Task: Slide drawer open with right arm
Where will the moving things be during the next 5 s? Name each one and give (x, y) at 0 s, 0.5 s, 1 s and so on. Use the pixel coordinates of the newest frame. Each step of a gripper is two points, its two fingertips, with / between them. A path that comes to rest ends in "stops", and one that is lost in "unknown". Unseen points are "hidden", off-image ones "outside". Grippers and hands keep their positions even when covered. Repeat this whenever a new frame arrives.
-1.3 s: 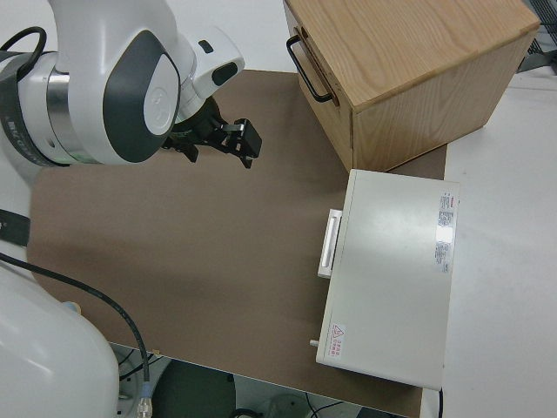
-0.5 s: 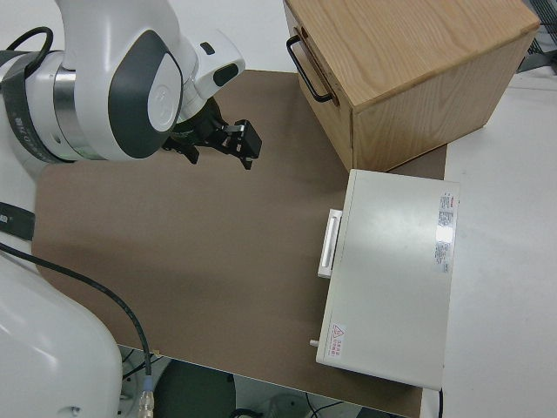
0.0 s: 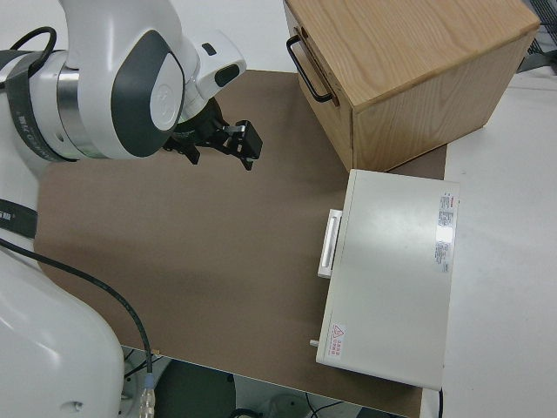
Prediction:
robot's right gripper: (250, 166)/(200, 161) (253, 165)/(204, 162) (237, 140)/(200, 157) (265, 108)/(240, 136) (266, 73)/(252, 109) (267, 61)/(266, 98) (277, 52)/(282, 88) (294, 53)/(299, 86) (296, 54)/(302, 84) (301, 54)/(307, 81) (311, 61)/(312, 67)

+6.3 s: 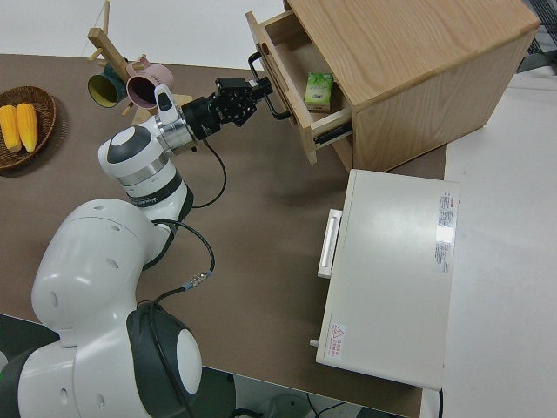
wooden drawer with black handle: (334, 67) (308, 79) (283, 90) (268, 97) (265, 99) (262, 101) stops
small green carton: (319, 91) (292, 104) (267, 116) (252, 124) (248, 126) (246, 128) stops
robot's right gripper: (273, 79)/(274, 84) (240, 95)/(242, 100) (217, 106)/(219, 111) (200, 115)/(203, 120) (197, 118)/(199, 122) (194, 119)/(196, 123) (184, 112)/(195, 128) (176, 109)/(192, 133) (158, 110)/(170, 135) (141, 122)/(137, 142) (171, 129)/(141, 139)

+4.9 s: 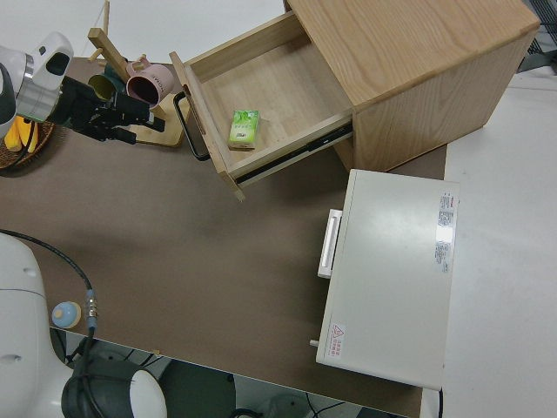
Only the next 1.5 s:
robot's right gripper: (159, 127)/(135, 141) (204, 131)/(162, 134) (236, 131)/(187, 130) (251, 134)/(202, 134)

